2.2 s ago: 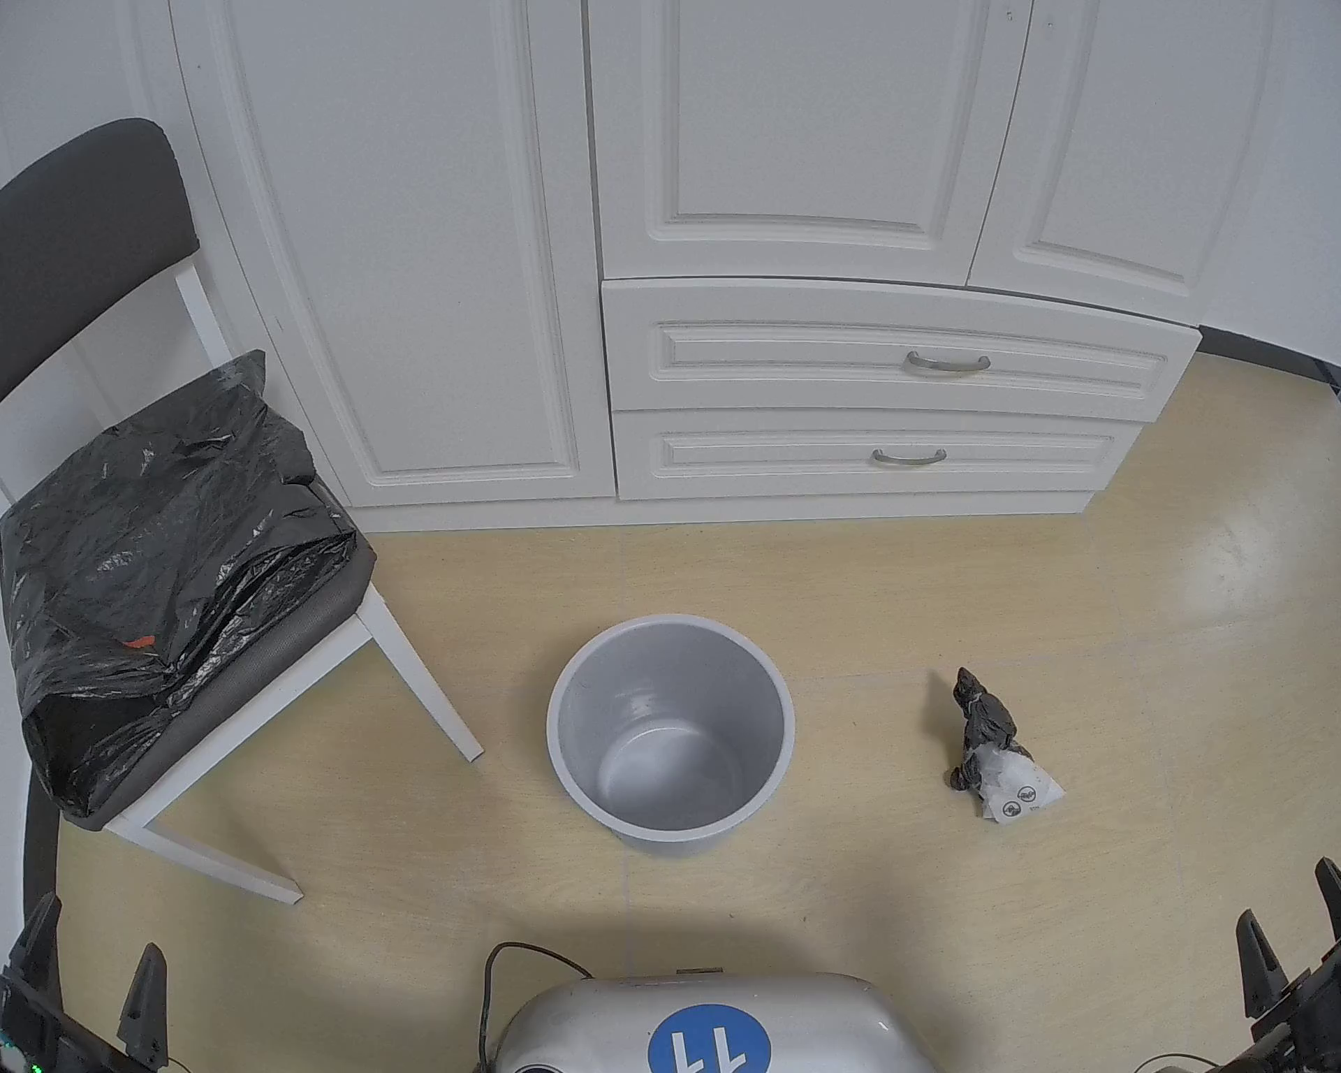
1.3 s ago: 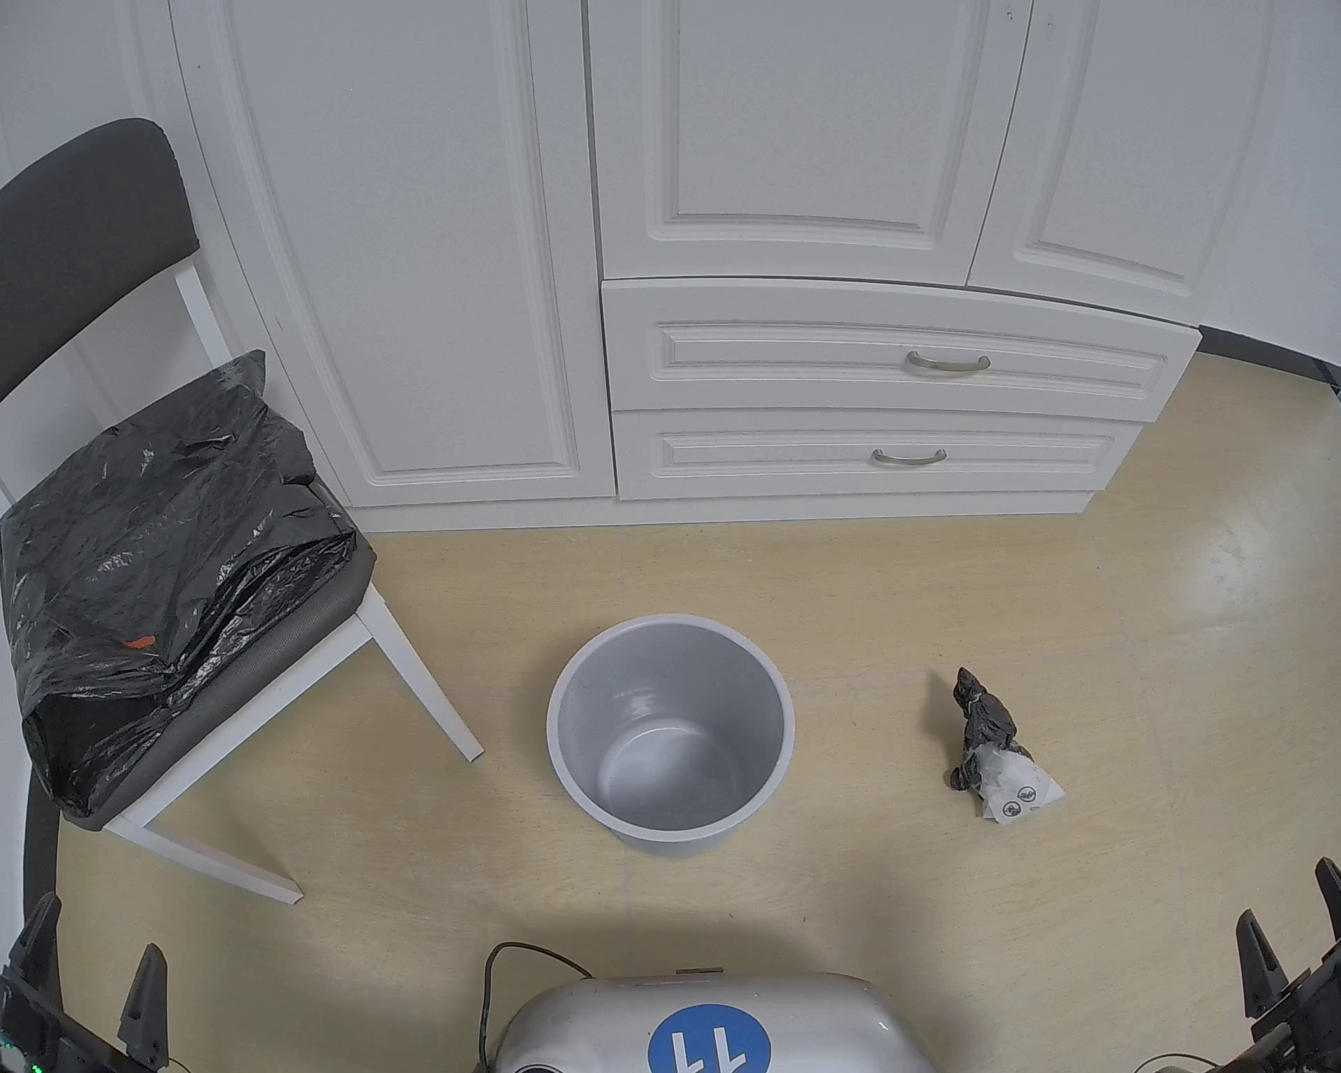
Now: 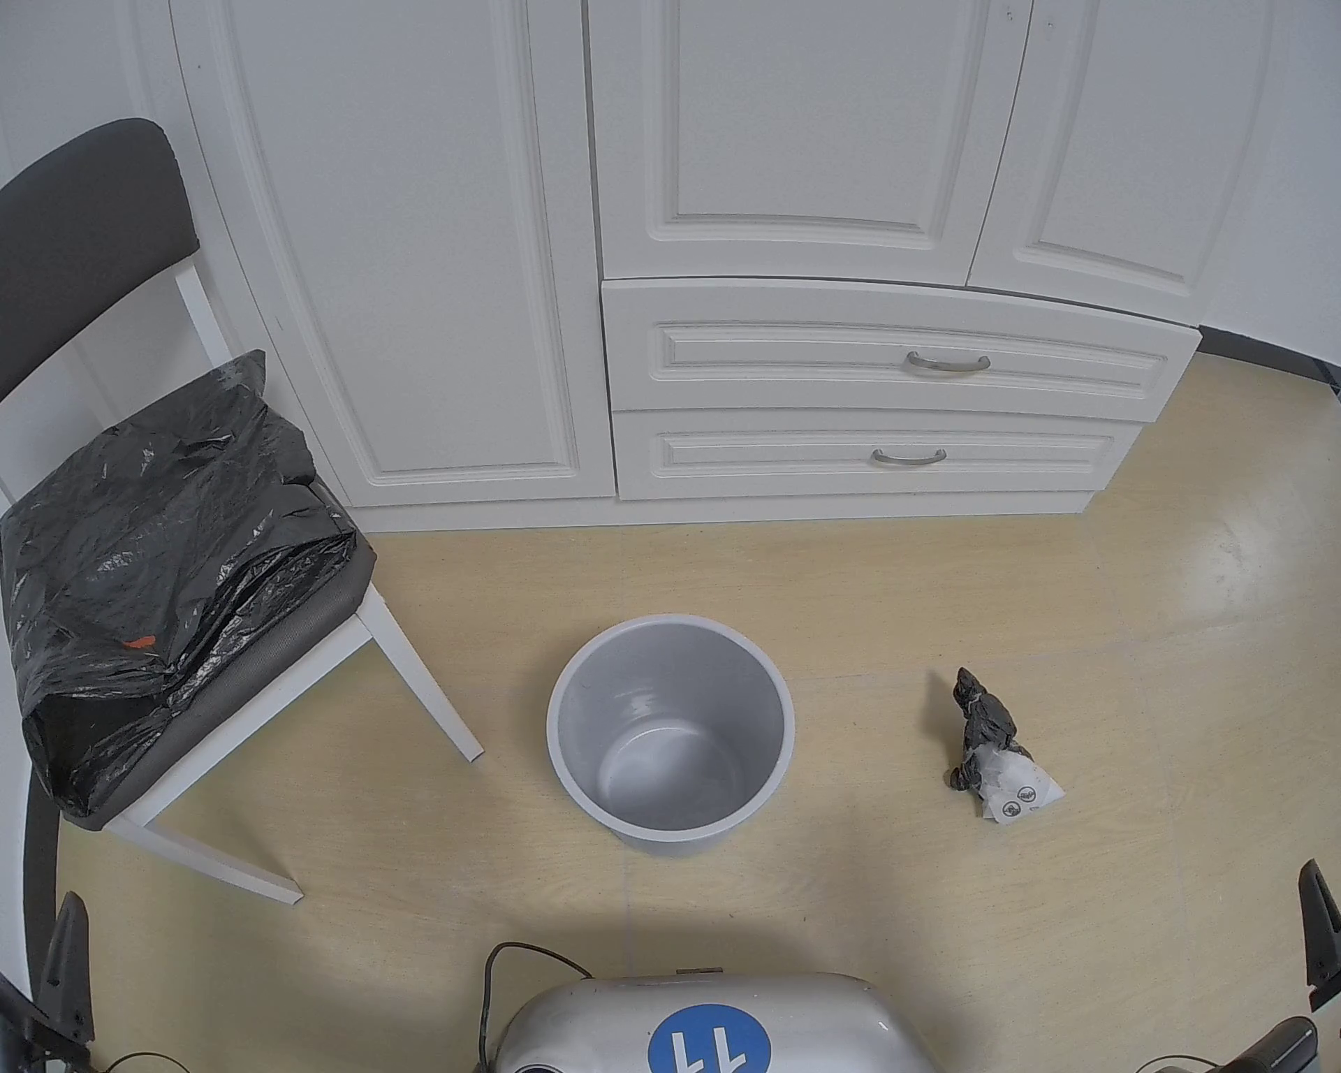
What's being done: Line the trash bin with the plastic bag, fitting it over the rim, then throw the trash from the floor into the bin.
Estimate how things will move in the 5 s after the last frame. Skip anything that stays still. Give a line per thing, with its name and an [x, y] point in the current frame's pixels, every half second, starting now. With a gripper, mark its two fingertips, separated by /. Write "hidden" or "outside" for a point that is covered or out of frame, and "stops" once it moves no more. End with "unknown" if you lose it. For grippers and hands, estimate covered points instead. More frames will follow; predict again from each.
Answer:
robot's left gripper: outside/[73, 893] outside/[56, 761] outside/[67, 795] outside/[55, 806] outside/[60, 759] [37, 767]/[125, 770] [39, 776]/[121, 761] [14, 772]/[94, 753] [7, 771]/[83, 749] [5, 775]/[79, 750] [33, 770]/[43, 766]
robot's right gripper: [1309, 864]/outside [1288, 800]/outside [1221, 745]/[1295, 692] [1198, 762]/[1273, 708] [1196, 765]/[1271, 710] [1202, 761]/[1276, 704] [1212, 770]/[1281, 702] stops

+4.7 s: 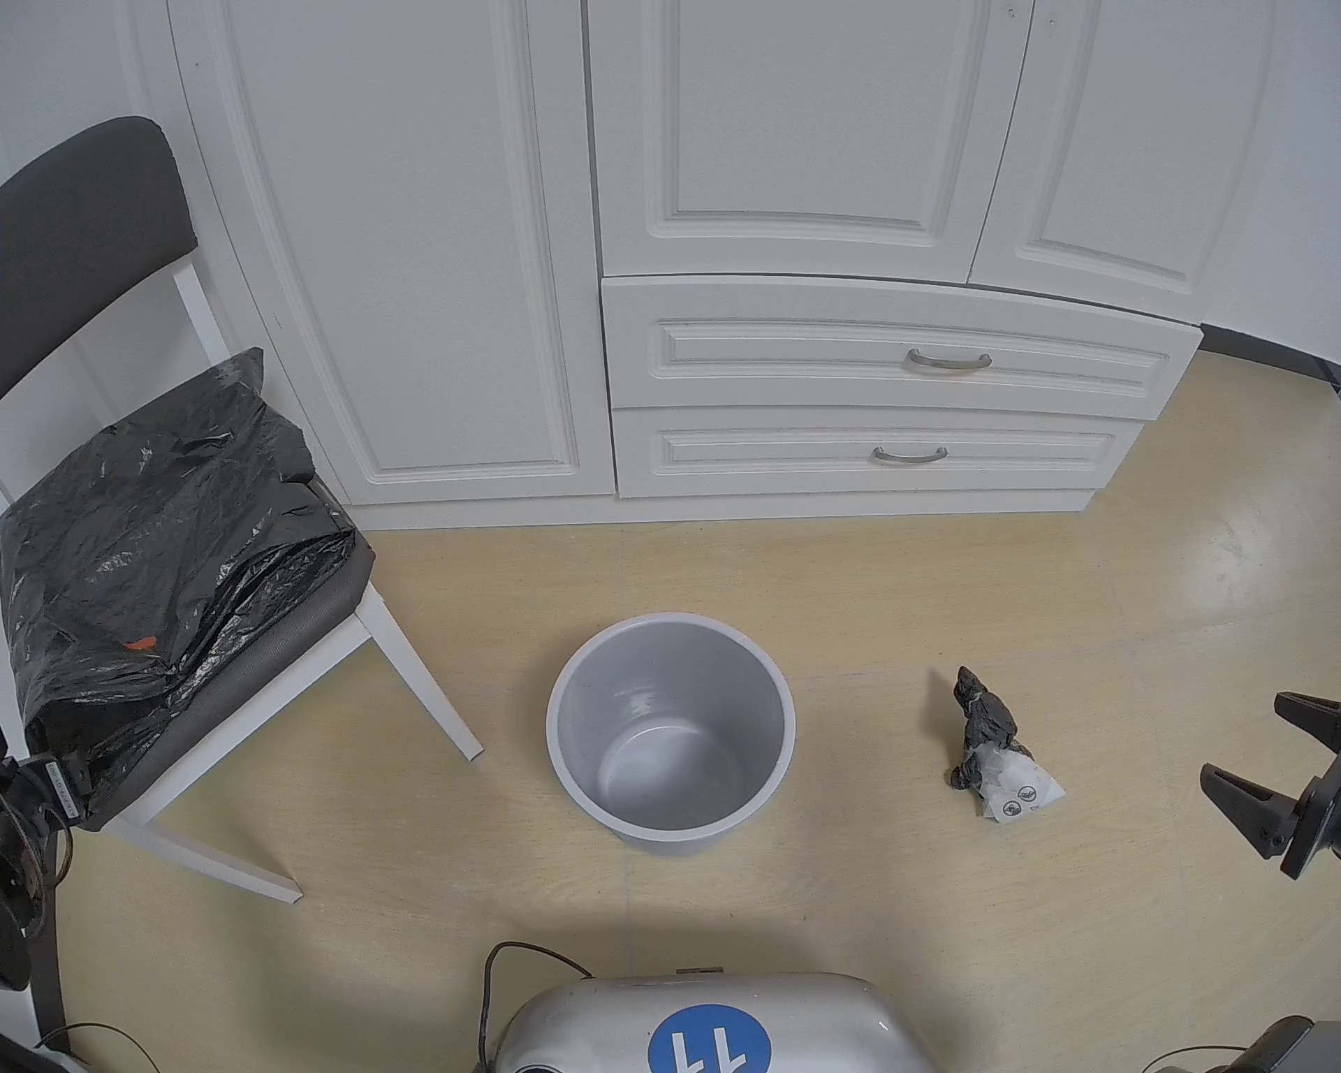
black plastic bag: [168, 576] [163, 580] [216, 547] [305, 560] [394, 572] [461, 593] [441, 646] [422, 690] [407, 708] [399, 707] [392, 699]
robot's left gripper: [2, 773]/[75, 749] [38, 774]/[42, 773] [118, 660]/[122, 662] [169, 479]/[171, 486] [215, 460]/[215, 469] [224, 491]/[223, 503] [187, 434]/[184, 445] [179, 423]/[175, 434] [160, 420]/[154, 431] [147, 408]/[141, 419] [114, 405]/[107, 416]
robot's right gripper: [1209, 770]/[1278, 702] [1209, 772]/[1278, 704] [1214, 736]/[1279, 679] [1158, 683]/[1219, 630] [987, 603]/[1070, 600] [916, 640]/[1008, 636] [913, 682]/[980, 672] [933, 737]/[938, 735] [874, 793]/[959, 747] [862, 870]/[947, 801] [816, 847]/[908, 796]

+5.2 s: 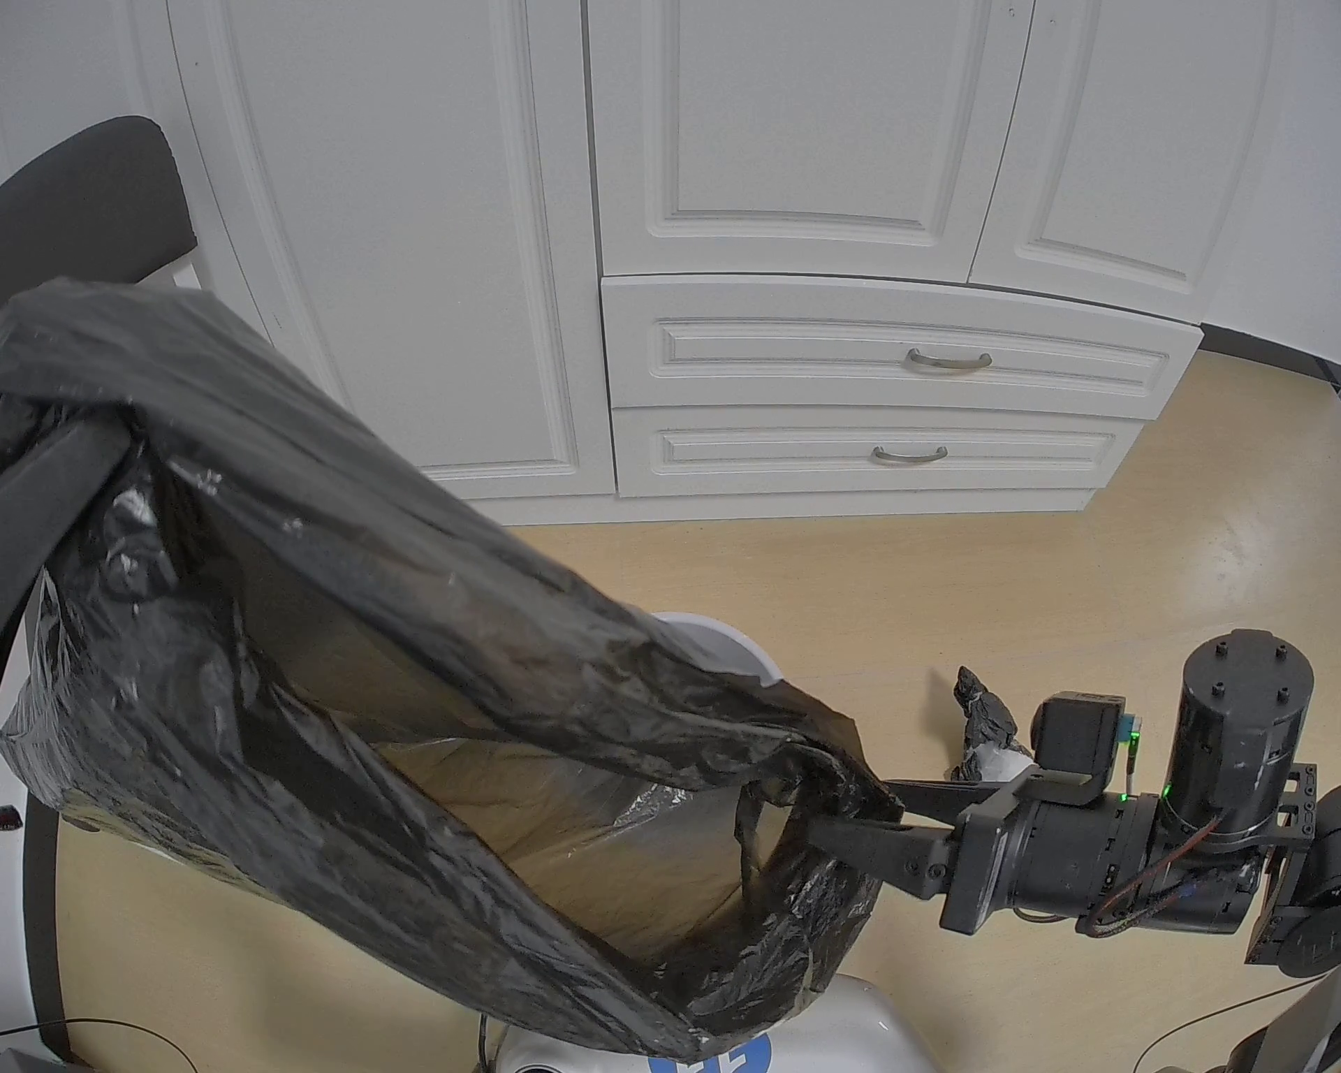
black plastic bag: [390, 694] [417, 662] [664, 613] [774, 617] [766, 684] [751, 684] [757, 615] [783, 580] [812, 611] [842, 666] [824, 698]
robot's left gripper: [111, 402]/[104, 413] [154, 441]/[149, 450] [491, 430]/[497, 431] [583, 452]/[590, 452] [530, 579]/[535, 579] [535, 638]/[540, 638] [541, 498]/[546, 498] [564, 477]/[569, 477] [574, 530]/[579, 530] [610, 623]/[615, 623] [575, 671]/[581, 671]
robot's right gripper: [810, 825]/[882, 792] [866, 724]/[870, 724] [991, 602]/[994, 603] [1007, 622]/[1010, 623] [992, 710]/[996, 709] [986, 718]/[991, 717] [971, 573]/[975, 575] [1028, 539]/[1032, 541] [1051, 595]/[1055, 596] [1083, 629]/[1087, 629] [1097, 655]/[1101, 655]

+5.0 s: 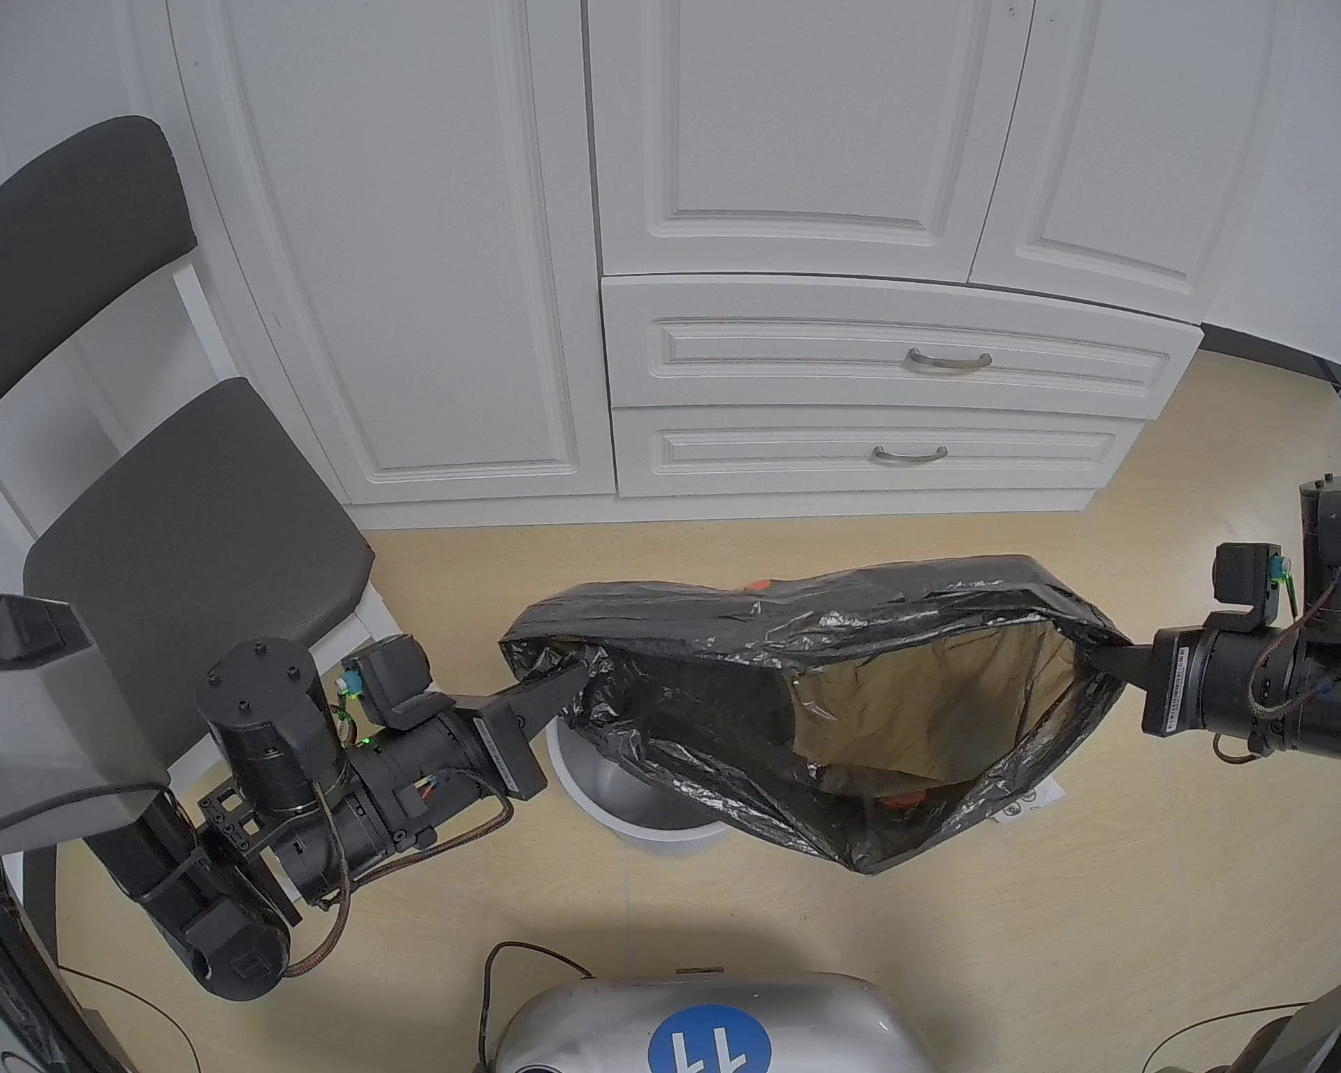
black plastic bag: [824, 698] [800, 690] [803, 683] [805, 677] [785, 672] [762, 684] [740, 706] [723, 723] [726, 721] [729, 719] [724, 705]
robot's left gripper: [575, 671]/[581, 671] [537, 685]/[541, 684] [515, 689]/[519, 688] [563, 651]/[568, 652] [643, 662]/[647, 664] [618, 731]/[623, 732] [590, 776]/[595, 777] [541, 783]/[617, 790] [556, 789]/[643, 800] [560, 794]/[646, 805] [566, 795]/[651, 807]
robot's right gripper: [1097, 655]/[1101, 655] [1113, 657]/[1117, 656] [1124, 666]/[1129, 666] [1102, 615]/[1106, 613] [920, 612]/[925, 608] [717, 682]/[723, 680] [646, 714]/[652, 714] [651, 691]/[656, 691] [636, 675]/[642, 676] [621, 709]/[626, 709] [577, 726]/[582, 727]

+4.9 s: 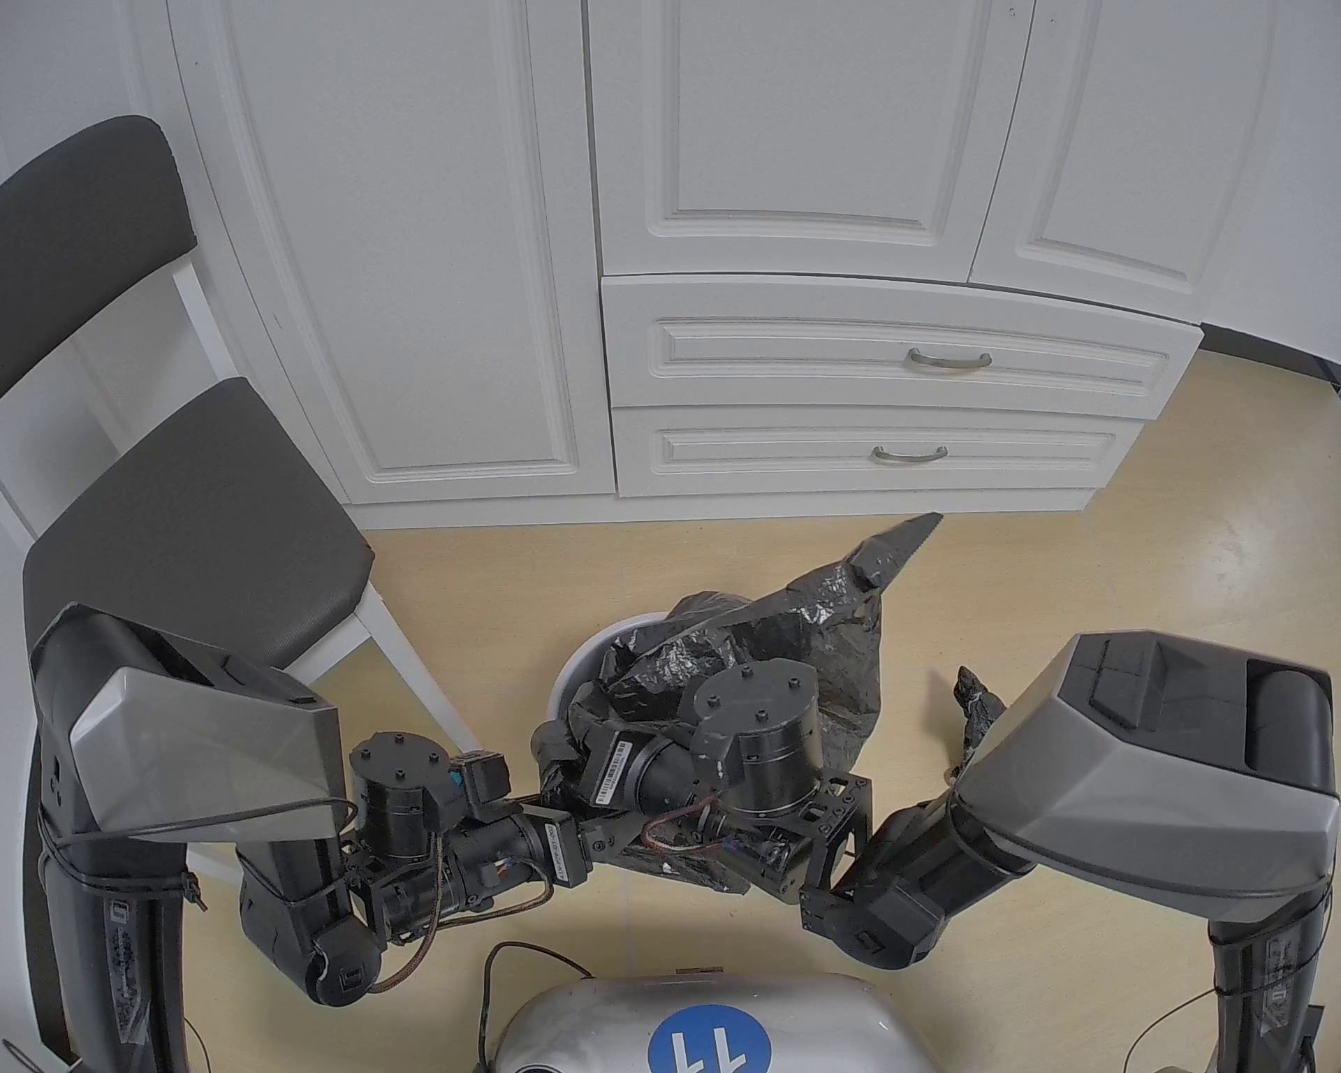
black plastic bag: [725, 708] [719, 692] [717, 683] [711, 683] [695, 678] [674, 669] [652, 660] [660, 671] [654, 683] [635, 706] [619, 742]
robot's left gripper: [563, 796]/[649, 808] [569, 793]/[654, 803] [610, 793]/[627, 795] [613, 801]/[618, 802] [610, 797]/[615, 797] [587, 749]/[592, 749] [562, 693]/[567, 693] [562, 698]/[567, 701] [539, 709]/[543, 712] [528, 747]/[532, 751] [532, 776]/[535, 779]
robot's right gripper: [584, 724]/[589, 725] [569, 729]/[574, 730] [567, 735]/[573, 736] [594, 730]/[602, 731] [633, 699]/[746, 686] [805, 549]/[907, 563] [856, 522]/[951, 543] [874, 528]/[963, 551] [851, 600]/[938, 612] [719, 683]/[807, 691] [666, 767]/[758, 763]

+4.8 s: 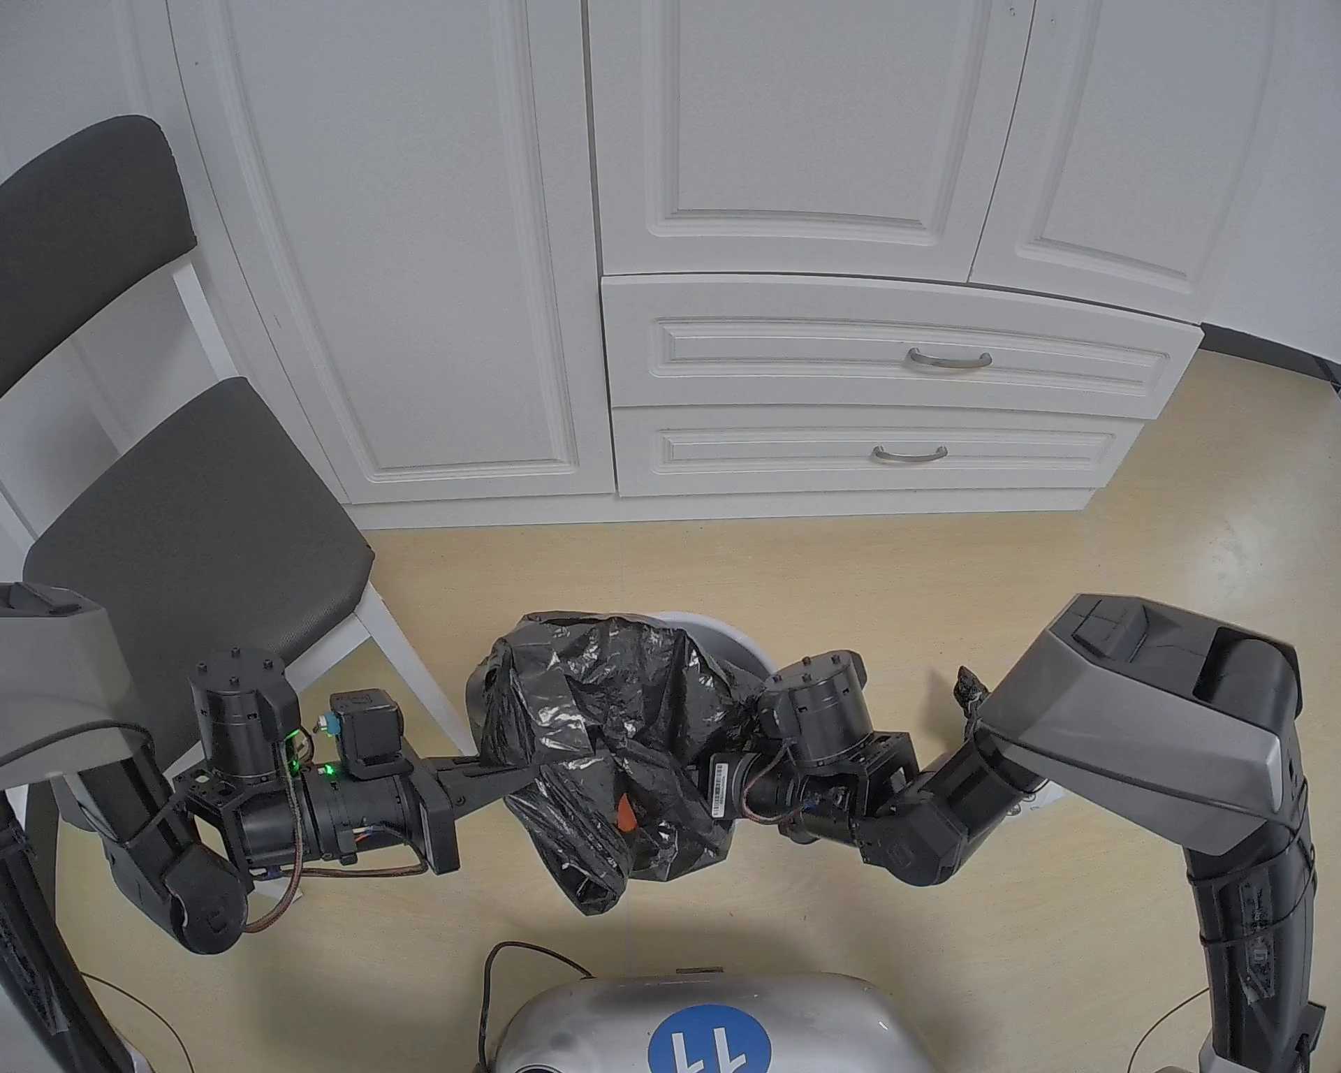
black plastic bag: [616, 746] [624, 735] [617, 729] [609, 727] [604, 735] [611, 738] [631, 732] [639, 736] stops
robot's left gripper: [530, 764]/[533, 767] [520, 770]/[523, 773] [504, 760]/[508, 763] [504, 761]/[507, 764] [508, 752]/[511, 755] [537, 738]/[541, 740] [592, 731]/[596, 734] [630, 749]/[635, 752] [619, 763]/[624, 766] [596, 752]/[601, 755] [591, 749]/[596, 752]
robot's right gripper: [663, 768]/[754, 765] [718, 690]/[813, 690] [774, 611]/[865, 621] [798, 633]/[803, 633] [706, 704]/[710, 705] [683, 730]/[688, 731] [685, 695]/[689, 697] [703, 658]/[707, 659] [758, 668]/[763, 668] [759, 700]/[764, 700] [698, 709]/[702, 710]

